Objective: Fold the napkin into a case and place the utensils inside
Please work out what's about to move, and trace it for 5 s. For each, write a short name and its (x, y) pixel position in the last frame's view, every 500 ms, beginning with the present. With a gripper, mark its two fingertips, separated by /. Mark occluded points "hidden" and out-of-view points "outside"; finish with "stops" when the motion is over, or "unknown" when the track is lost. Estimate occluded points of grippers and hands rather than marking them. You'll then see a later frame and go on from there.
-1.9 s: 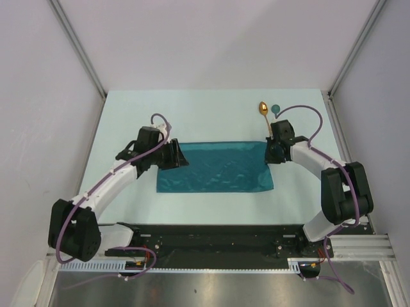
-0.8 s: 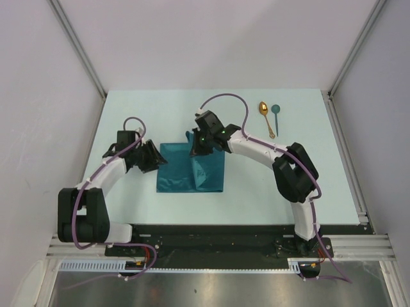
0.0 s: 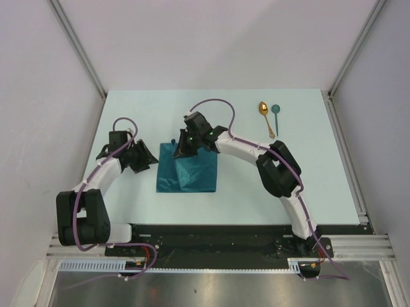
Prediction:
robot's left gripper: (150, 166)/(157, 161) (146, 166)/(153, 161) (145, 167)/(152, 162) (145, 167)/(152, 162) (145, 167)/(154, 160) (166, 167)/(174, 163) (181, 171)/(187, 169) (153, 178)/(160, 176) (159, 172)/(165, 169) (155, 181)/(163, 177) (158, 186)/(162, 184)
robot's right gripper: (174, 157)/(174, 157) (168, 156)/(168, 156) (165, 159)/(165, 159) (162, 161)/(162, 161) (162, 164)/(173, 165) (195, 186)/(199, 185) (203, 187)/(205, 187) (203, 187)/(205, 187) (203, 186)/(205, 186) (213, 189)/(214, 189) (215, 183)/(220, 183)

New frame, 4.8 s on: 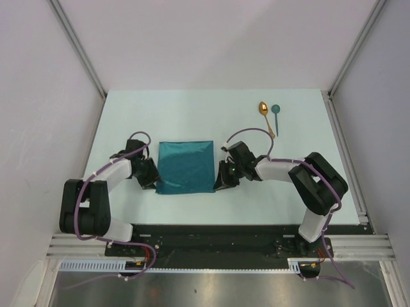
teal cloth napkin: (186, 168) (190, 165) (197, 167) (203, 171) (201, 171) (201, 168) (201, 162) (202, 163) (204, 167) (208, 172) (208, 172)
robot's left gripper: (156, 187)/(163, 183) (163, 184)/(163, 184) (184, 193)/(185, 192) (175, 175)/(188, 170) (165, 153)/(179, 150) (161, 171)/(175, 167) (166, 173)/(178, 169) (166, 176)/(173, 173) (177, 186)/(177, 186) (192, 198)/(192, 198) (191, 201)/(191, 201)
robot's right gripper: (214, 188)/(216, 188) (215, 182)/(224, 183) (230, 180)/(239, 182) (235, 181)/(244, 184) (233, 174)/(237, 176) (234, 161)/(237, 162) (234, 143)/(245, 146) (227, 172)/(240, 173) (230, 187)/(241, 190) (244, 187)/(250, 190) (243, 184)/(247, 185)

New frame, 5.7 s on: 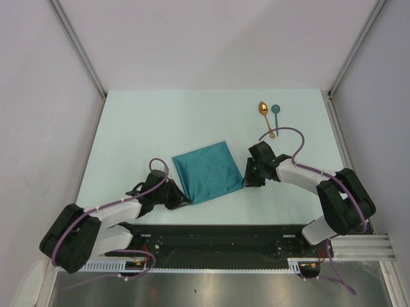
robot's left gripper: (190, 202)/(191, 201) (191, 202)/(191, 201) (191, 202)/(191, 201) (191, 202)/(191, 201) (181, 203)/(193, 196) (169, 184)/(173, 180) (173, 175)/(174, 174) (166, 174)/(167, 173) (166, 176)/(167, 175) (167, 177)/(169, 175) (196, 171)/(196, 170)
robot's right gripper: (243, 184)/(246, 185) (243, 182)/(247, 183) (243, 183)/(246, 184) (244, 183)/(244, 183) (237, 177)/(237, 177) (203, 162)/(203, 162) (187, 158)/(187, 158) (180, 159)/(180, 159) (178, 158)/(178, 158) (175, 156)/(182, 156) (213, 145)/(219, 146)

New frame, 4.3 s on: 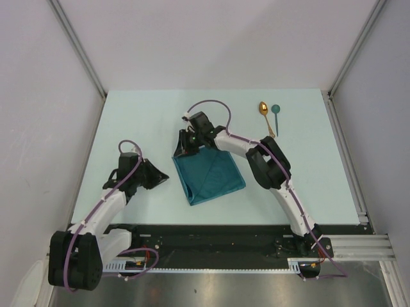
robot's left gripper: (166, 178)/(167, 177) (182, 170)/(183, 169) (202, 183)/(202, 183) (195, 201)/(195, 201) (191, 190)/(195, 188) (189, 193)/(192, 192) (187, 190)/(187, 190) (175, 166)/(181, 163) (174, 154)/(178, 152) (177, 157)/(180, 155) (179, 156)/(179, 156)
robot's right gripper: (175, 156)/(179, 156) (200, 150)/(209, 151) (218, 145)/(220, 146) (218, 145)/(220, 146) (218, 145)/(221, 146) (212, 161)/(215, 161) (215, 171)/(217, 172) (213, 173)/(216, 173) (211, 178)/(213, 178) stops

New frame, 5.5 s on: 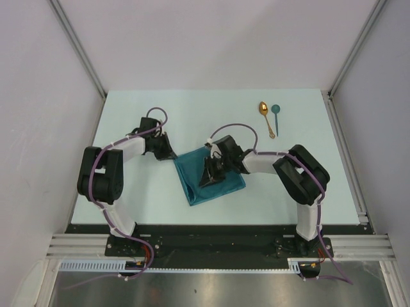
robot's left gripper: (177, 157)/(177, 157) (175, 153)/(175, 153) (175, 154)/(175, 154) (175, 154)/(175, 154) (174, 156)/(174, 156) (174, 156)/(174, 156) (164, 157)/(176, 152) (183, 159)/(185, 158) (158, 155)/(166, 149) (149, 157)/(155, 149) (151, 160)/(158, 152)
robot's right gripper: (199, 186)/(202, 186) (190, 191)/(192, 191) (186, 189)/(189, 189) (185, 198)/(187, 198) (186, 201)/(187, 201) (188, 204)/(189, 204) (200, 166)/(204, 167) (217, 144)/(220, 146) (190, 173)/(201, 169) (184, 193)/(194, 185) (187, 200)/(193, 194)

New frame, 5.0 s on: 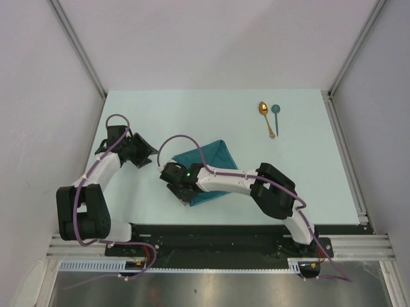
robot's left gripper: (151, 160)/(158, 152) (151, 161)/(157, 153) (151, 161)/(157, 154) (152, 163)/(159, 155) (152, 165)/(160, 155) (165, 168)/(174, 157) (175, 165)/(184, 156) (173, 159)/(180, 153) (173, 161)/(181, 156) (173, 159)/(179, 156) (175, 157)/(175, 157)
robot's right gripper: (187, 200)/(193, 194) (189, 200)/(194, 194) (186, 203)/(192, 197) (188, 203)/(192, 199) (192, 200)/(192, 200) (195, 198)/(195, 198) (196, 192)/(196, 192) (196, 192)/(196, 192) (195, 193)/(195, 193) stops

